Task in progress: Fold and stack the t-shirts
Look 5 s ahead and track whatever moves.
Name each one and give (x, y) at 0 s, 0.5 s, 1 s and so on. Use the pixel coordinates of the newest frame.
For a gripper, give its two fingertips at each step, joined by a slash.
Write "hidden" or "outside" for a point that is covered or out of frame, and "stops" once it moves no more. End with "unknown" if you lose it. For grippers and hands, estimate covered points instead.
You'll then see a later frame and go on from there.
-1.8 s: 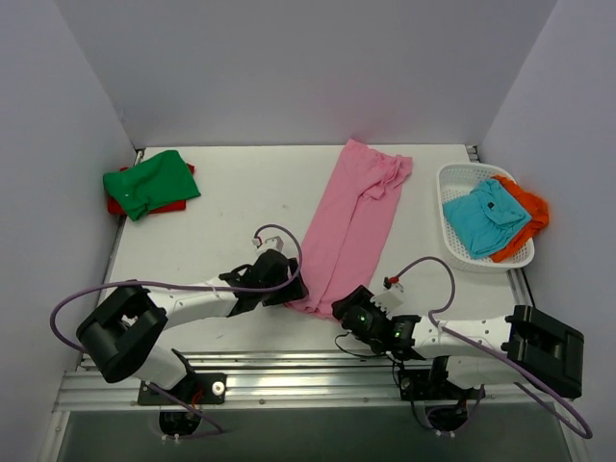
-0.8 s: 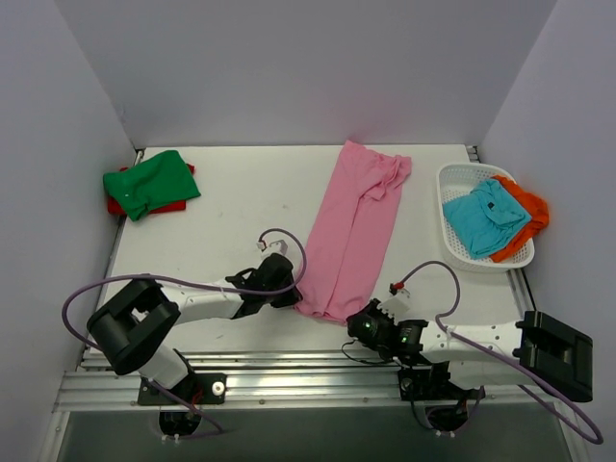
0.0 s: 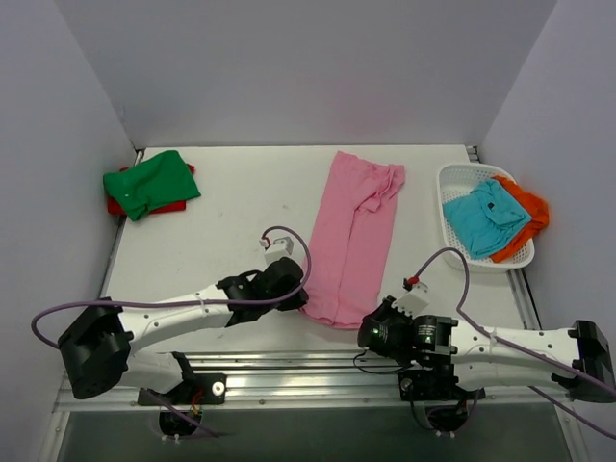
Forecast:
pink t-shirt: (353, 239) (357, 222) (357, 216) (356, 213) (354, 209) (352, 205) stops
left gripper: (302, 307)/(308, 299) (310, 263)/(316, 256) (315, 240)/(321, 233) (320, 224)/(327, 218) (326, 205)/(333, 200) (315, 177)/(335, 163) (290, 208)/(310, 192) (273, 237)/(293, 220) (290, 236)/(310, 219) (290, 234)/(309, 218) (293, 233)/(304, 226)
right gripper: (364, 320)/(389, 297) (373, 286)/(392, 269) (380, 253)/(393, 242) (374, 230)/(386, 222) (365, 210)/(377, 202) (366, 177)/(379, 166) (362, 218)/(380, 198) (354, 258)/(378, 229) (341, 254)/(365, 229) (349, 260)/(366, 242) (347, 260)/(361, 247)

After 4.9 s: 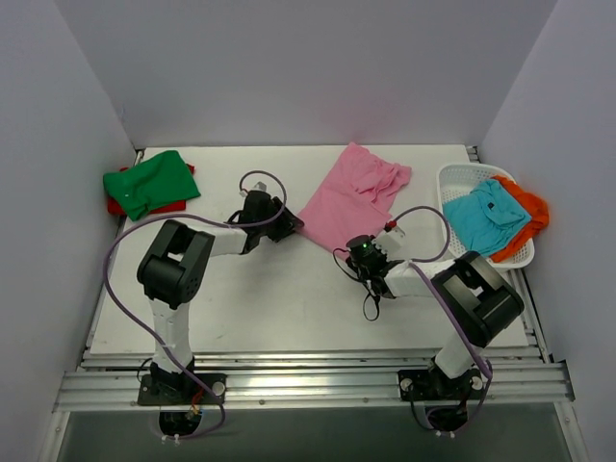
pink t-shirt: (354, 203) (348, 205) (341, 228) (339, 226) (335, 219) (332, 206) (336, 195) (336, 195) (336, 195) (346, 189) (315, 170)
left gripper: (294, 232)/(304, 224) (292, 242)/(299, 237) (301, 265)/(307, 258) (303, 257)/(308, 248) (300, 227)/(306, 219) (304, 184)/(311, 178) (299, 158)/(317, 144) (285, 179)/(301, 160) (307, 218)/(319, 196) (318, 205)/(328, 193) (286, 170)/(293, 164)
right gripper: (347, 260)/(361, 246) (347, 265)/(360, 251) (353, 282)/(369, 265) (359, 262)/(375, 248) (354, 224)/(369, 216) (350, 185)/(362, 179) (363, 163)/(388, 145) (367, 181)/(392, 155) (385, 190)/(420, 162) (391, 194)/(427, 167) (394, 194)/(432, 168)

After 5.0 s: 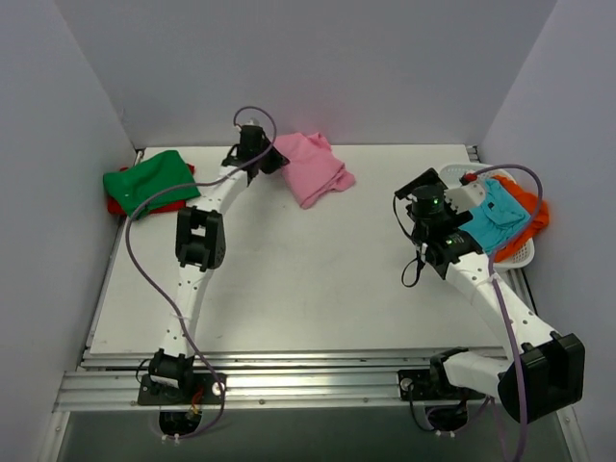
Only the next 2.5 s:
pink t-shirt: (312, 168) (246, 168) (194, 167) (176, 165) (157, 183) (158, 184)
left gripper: (283, 167)/(290, 161) (219, 160)/(226, 153) (169, 151)/(175, 143) (148, 149)/(155, 140) (126, 178)/(131, 169) (121, 189)/(135, 167)
right gripper: (395, 193)/(432, 168) (380, 193)/(415, 167) (368, 194)/(400, 167) (362, 195)/(393, 168) (354, 197)/(382, 169) (353, 197)/(382, 169)

